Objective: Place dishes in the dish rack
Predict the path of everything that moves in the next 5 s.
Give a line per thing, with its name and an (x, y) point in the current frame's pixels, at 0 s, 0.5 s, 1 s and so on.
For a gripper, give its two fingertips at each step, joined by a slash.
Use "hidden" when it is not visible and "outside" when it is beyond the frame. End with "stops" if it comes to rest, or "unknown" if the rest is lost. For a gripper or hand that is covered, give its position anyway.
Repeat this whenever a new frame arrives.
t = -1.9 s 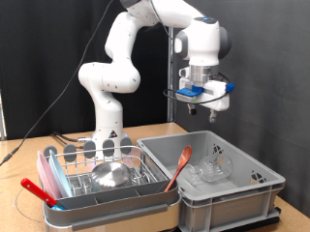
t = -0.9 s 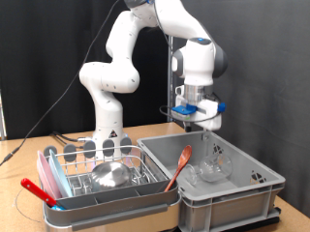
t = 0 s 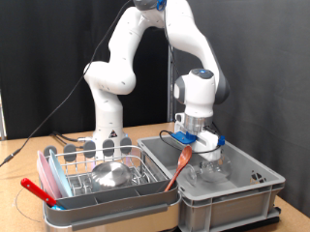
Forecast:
clear wine glass: (211, 169) (211, 169) (211, 169) (211, 170) (212, 168) (213, 167) (217, 148) (217, 138) (210, 127) (206, 118) (206, 102)
gripper: (186, 147)/(200, 156) (187, 158)/(202, 169) (189, 164)/(203, 175) (187, 168)/(201, 180) (190, 171)/(200, 179) (195, 175)/(196, 176) (198, 168)/(200, 169) (202, 147)/(204, 148) (202, 141)/(204, 142) (201, 129)/(204, 129) (205, 120)/(209, 119)

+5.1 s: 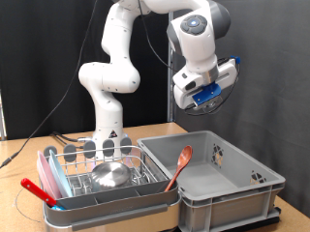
clear wine glass: (206, 98) (213, 86) (207, 75) (198, 71) (189, 66) (182, 61) (181, 57) (170, 54) (156, 60) (143, 78) (137, 91)
gripper: (207, 116)/(210, 115) (210, 104)/(213, 103) (222, 83)/(223, 80) (224, 73)/(224, 69) (207, 61)/(206, 58) (198, 54)/(195, 52) (191, 51)/(188, 49) (178, 42)/(174, 41) (168, 40)/(165, 39) (153, 52)/(150, 52) (141, 72)/(137, 71)

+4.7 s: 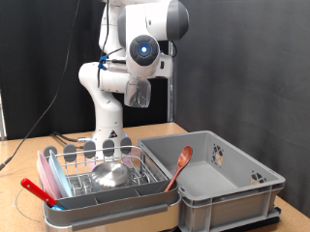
clear wine glass: (139, 86) (135, 94) (132, 102) (129, 111) (124, 117) (123, 121) (123, 122) (125, 120) (125, 119) (124, 125) (124, 130)
gripper: (146, 61)/(142, 60) (141, 73)/(137, 73) (135, 81)/(132, 80) (132, 91)/(129, 91) (129, 99)/(126, 99) (125, 106)/(122, 105) (125, 109)/(122, 109) (126, 110)/(123, 109) (127, 107)/(124, 107) (127, 105)/(124, 105) (126, 111)/(123, 111)

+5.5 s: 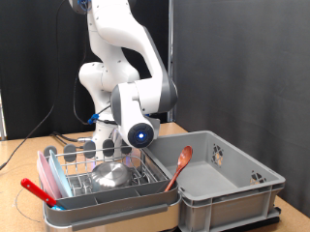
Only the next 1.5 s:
gripper: (126, 116)/(123, 115) (126, 121)/(123, 120) (134, 129)/(116, 125) (138, 126)/(114, 121)

